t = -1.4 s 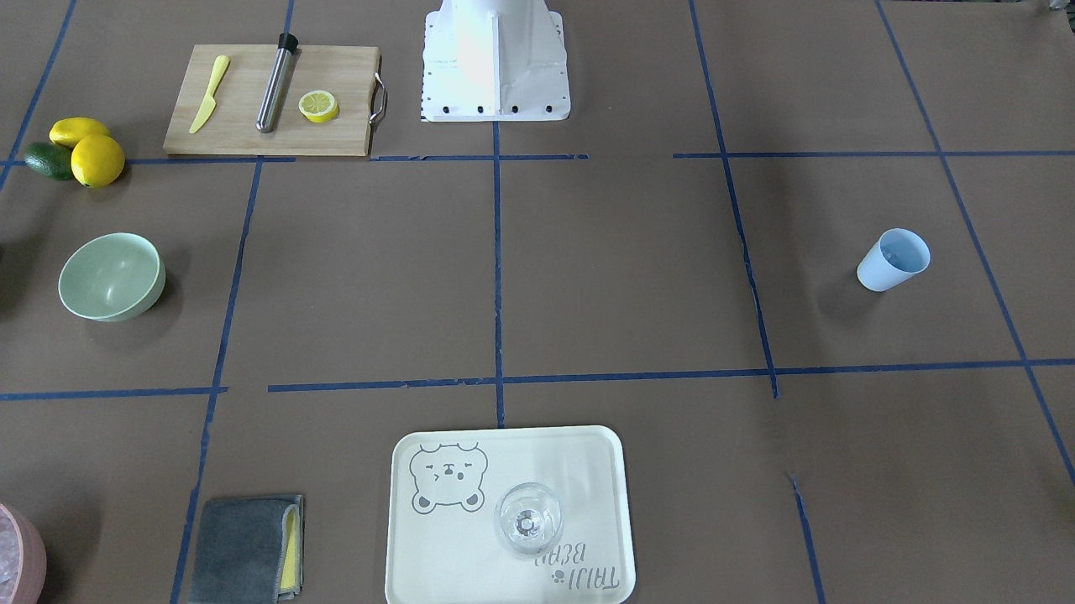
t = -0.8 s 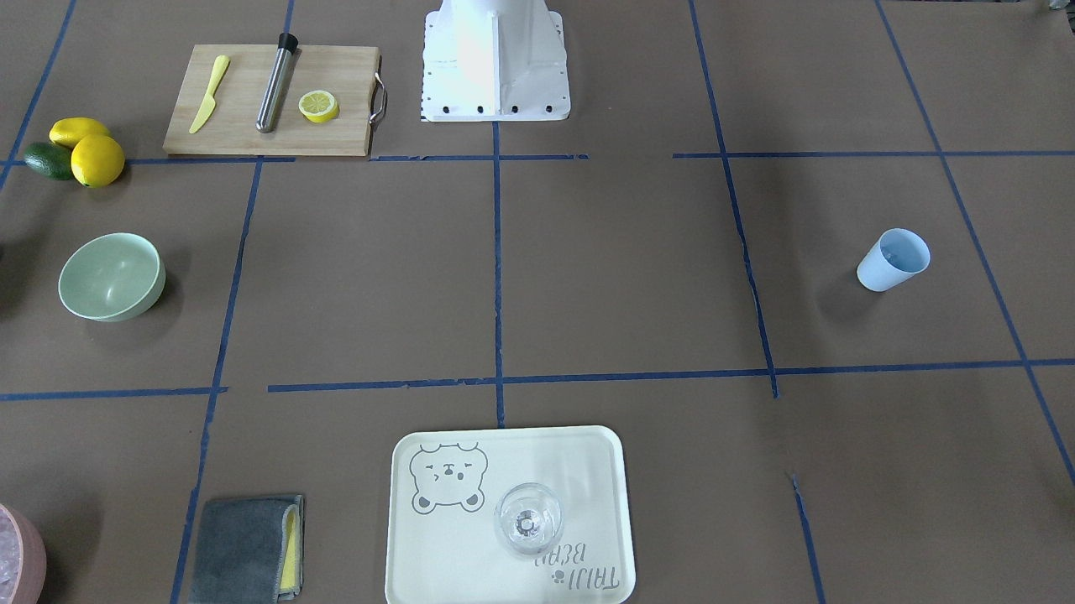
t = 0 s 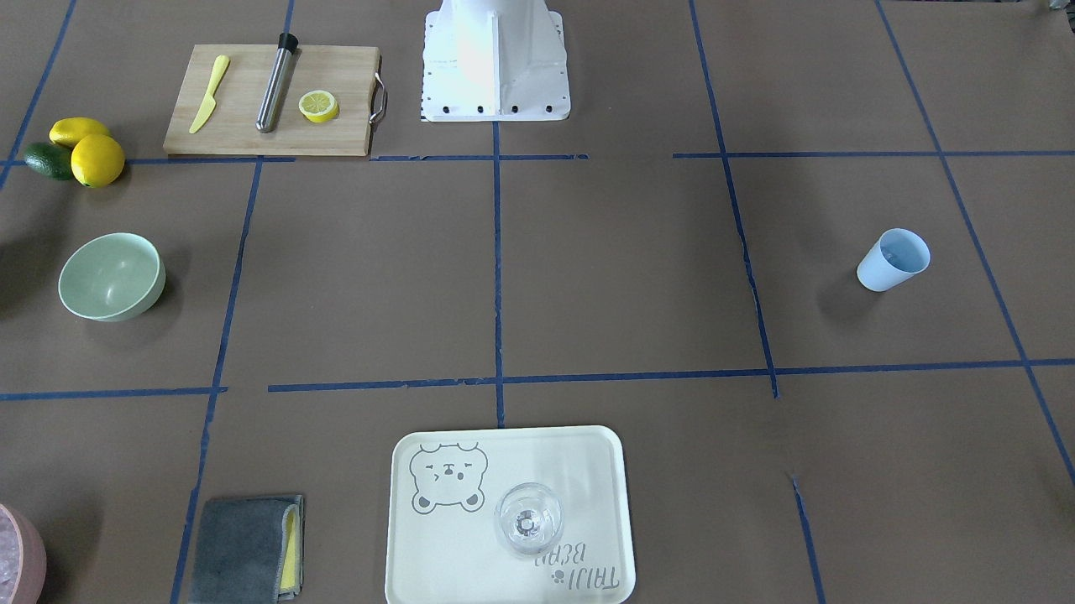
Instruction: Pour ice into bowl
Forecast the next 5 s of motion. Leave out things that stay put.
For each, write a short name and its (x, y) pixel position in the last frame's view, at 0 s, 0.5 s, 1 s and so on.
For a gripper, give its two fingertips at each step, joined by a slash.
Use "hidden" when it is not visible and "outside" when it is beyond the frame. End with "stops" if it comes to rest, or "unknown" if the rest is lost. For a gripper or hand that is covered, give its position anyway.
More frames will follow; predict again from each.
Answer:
green bowl: (111, 277) (111, 277) (111, 277) (114, 276) (121, 276) (152, 269) (204, 258) (256, 246) (342, 236) (427, 227) (462, 221)
robot's left gripper: outside outside/(1050, 200) outside/(1038, 192) outside/(1036, 187) outside/(1020, 178) (1011, 200)/(945, 188) (955, 203)/(895, 194) (932, 216)/(876, 214) (934, 224)/(878, 225) (916, 249)/(861, 250) (918, 262)/(863, 266)
robot's right gripper: outside outside (49, 275)/outside (94, 281)/(42, 282) (95, 284)/(69, 286) (104, 274)/(102, 274) (139, 266)/(137, 266) (247, 250)/(245, 250) (346, 240)/(343, 240) (408, 227)/(405, 227) (424, 225)/(421, 225)

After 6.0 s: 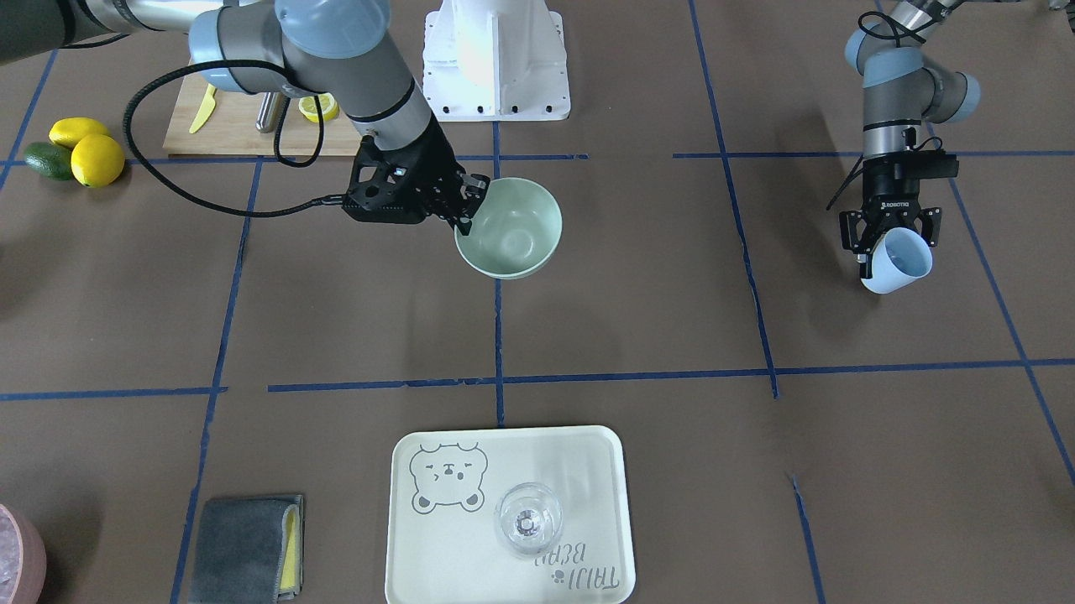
green bowl: (509, 228) (537, 242) (566, 256) (588, 267) stops
light blue cup: (897, 260) (883, 248) (869, 236) (846, 227) (790, 231) (746, 230) (714, 226) (683, 226) (673, 226) stops
robot's left gripper: (910, 274)/(868, 276) (915, 268)/(869, 267) (893, 254)/(844, 248) (878, 253)/(824, 248) (826, 259)/(771, 264) (766, 246)/(719, 255) (724, 242)/(687, 255) (704, 237)/(677, 254) (690, 237)/(674, 255) (684, 235)/(680, 253) (679, 230)/(687, 248)
robot's right gripper: (467, 232)/(465, 232) (535, 253)/(532, 253) (550, 262)/(547, 261) (566, 270)/(534, 267) (521, 266)/(462, 260) (479, 257)/(421, 253) (472, 253)/(414, 249) (458, 248)/(400, 245) stops

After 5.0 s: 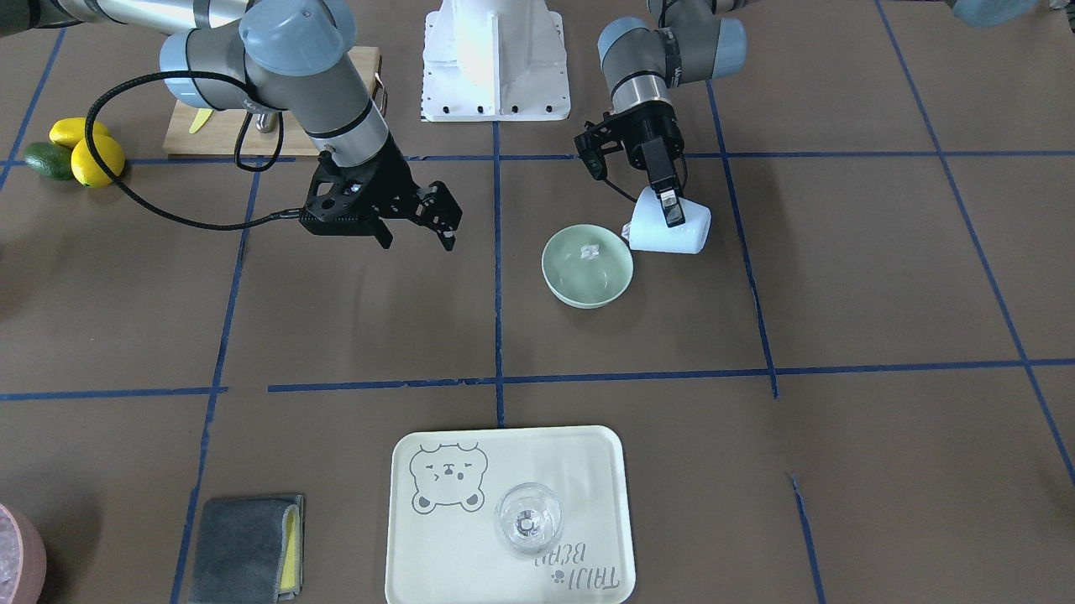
light blue cup: (667, 223) (666, 220) (666, 216) (661, 211) (668, 206) (703, 203) (737, 201) (779, 203) (837, 213) (896, 223) (898, 243)
ice cubes: (608, 242) (598, 254) (588, 267) stops
robot's left gripper: (679, 230)/(687, 248) (678, 229)/(688, 246) (677, 229)/(688, 246) (673, 219)/(683, 236) (662, 215)/(668, 225) (678, 212)/(674, 218) (763, 221)/(743, 225) (853, 221)/(816, 219) (904, 234)/(851, 231) (929, 242)/(874, 242) (923, 258)/(873, 259)
robot's right gripper: (450, 248)/(392, 246) (451, 247)/(393, 246) (451, 247)/(393, 246) (451, 247)/(393, 246) (452, 246)/(395, 245) (459, 242)/(402, 241) (465, 239)/(407, 239) (468, 236)/(411, 236) stops

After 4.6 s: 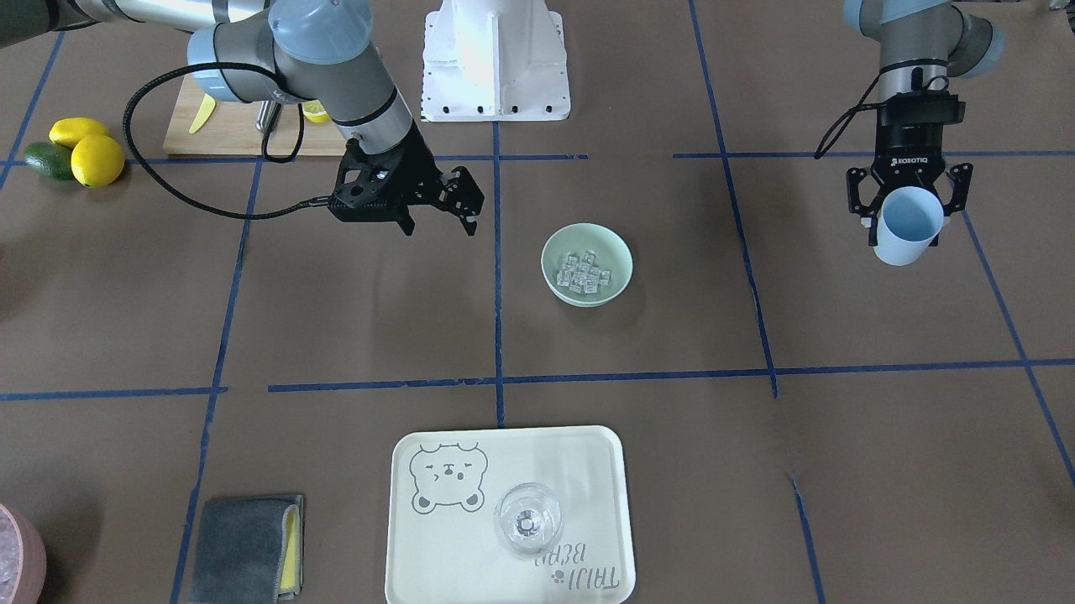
green bowl: (586, 265) (586, 265) (586, 265) (586, 265) (586, 265) (586, 265) (587, 265) (591, 261) (594, 257) (507, 240) (373, 242)
light blue cup: (907, 225) (896, 247) (887, 263) (882, 266) stops
ice cubes: (583, 273) (583, 273) (583, 273) (583, 273) (583, 273) (583, 273) (583, 273) (587, 269) (591, 265) (512, 251) (384, 252)
robot's left gripper: (929, 245)/(875, 245) (918, 263)/(870, 265) (899, 280)/(857, 283) (900, 281)/(859, 285) (890, 279)/(849, 282) (899, 271)/(843, 275) (907, 254)/(847, 256) (911, 246)/(848, 247) (912, 242)/(847, 241) (930, 247)/(861, 246) (941, 258)/(864, 256)
robot's right gripper: (471, 233)/(414, 233) (477, 230)/(420, 231) (518, 242)/(461, 241) (548, 253)/(490, 250) (561, 263)/(504, 259) (570, 267)/(513, 262) (566, 264)/(520, 260) (552, 265)/(535, 264) (554, 262)/(551, 262) (475, 247)/(473, 247) (360, 248)/(357, 248)

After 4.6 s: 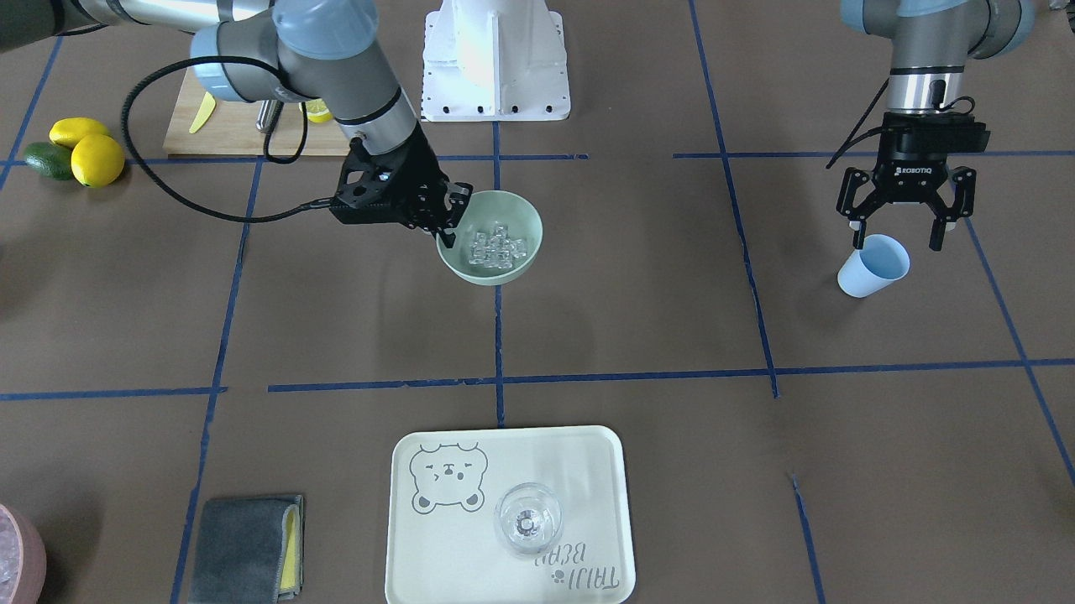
green bowl: (489, 237) (345, 243) (202, 250) (118, 256) (96, 262) (86, 265) stops
ice cubes: (495, 248) (357, 252) (218, 256) (136, 261) (112, 266) (101, 268) stops
robot's left gripper: (932, 248)/(861, 247) (952, 260)/(874, 257) (1017, 263)/(931, 252) (1037, 264)/(950, 252) (1044, 264)/(957, 252) (1052, 263)/(964, 251) outside/(995, 248) outside/(1003, 244) outside/(1057, 247) outside outside
robot's right gripper: (455, 246)/(453, 246) (330, 251)/(327, 251) (176, 259)/(173, 260) (67, 265)/(64, 266) (62, 270)/(48, 272) (51, 265)/outside outside outside outside outside outside

